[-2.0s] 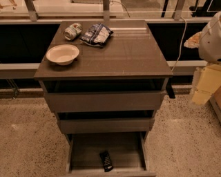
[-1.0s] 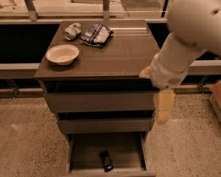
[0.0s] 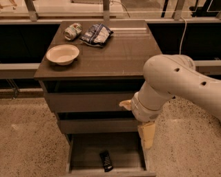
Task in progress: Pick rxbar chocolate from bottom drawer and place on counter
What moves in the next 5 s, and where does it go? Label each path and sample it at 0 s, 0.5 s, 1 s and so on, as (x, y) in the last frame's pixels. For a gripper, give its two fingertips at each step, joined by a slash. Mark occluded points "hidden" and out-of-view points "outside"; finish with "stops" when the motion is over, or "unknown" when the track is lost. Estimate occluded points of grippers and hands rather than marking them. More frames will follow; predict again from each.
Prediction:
robot gripper: (119, 105)/(147, 149) (109, 115)/(139, 152) (102, 126)/(134, 155) (101, 129)/(135, 151) (102, 136)/(137, 149) (99, 137)/(134, 149) (92, 144)/(125, 155) (87, 150)/(120, 155) (88, 149)/(121, 153) (90, 150)/(121, 152) (92, 153)/(122, 153)

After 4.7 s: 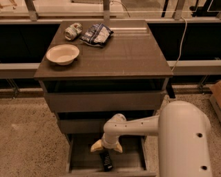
black rxbar chocolate bar: (106, 161) (106, 161) (106, 161) (106, 161) (107, 161) (108, 162) (106, 162) (103, 159) (101, 152) (100, 145) (100, 143)
robot gripper: (91, 151)/(122, 152) (92, 155)/(122, 154) (93, 157)/(121, 156) (93, 160)/(120, 158) (96, 161)/(117, 159) (101, 161)/(114, 160) (101, 161)/(110, 161) (98, 158)/(106, 159) (98, 150)/(104, 152) (97, 141)/(102, 145) (97, 139)/(102, 141)

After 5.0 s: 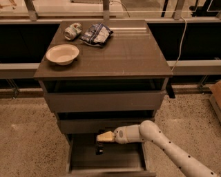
black rxbar chocolate bar: (100, 143) (101, 133) (104, 116) (105, 99) (100, 87) stops
robot gripper: (97, 139)/(102, 141) (98, 128)/(102, 130) (100, 111)/(105, 114) (101, 94)/(107, 98) (98, 80)/(106, 85) stops

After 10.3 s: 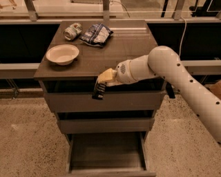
black rxbar chocolate bar: (100, 87) (100, 87) (100, 87) (99, 86) (98, 86) (98, 84) (100, 77) (112, 67) (122, 54) (126, 48) (122, 48)
robot gripper: (98, 80)/(106, 85) (98, 80)/(106, 85) (97, 80)/(105, 85) (96, 79)/(104, 85) (96, 79)/(104, 85) (96, 77)/(104, 83) (98, 72)/(106, 77) (110, 61)/(117, 67) (120, 48)/(128, 54) (124, 42)/(132, 48) (119, 42)/(128, 48)

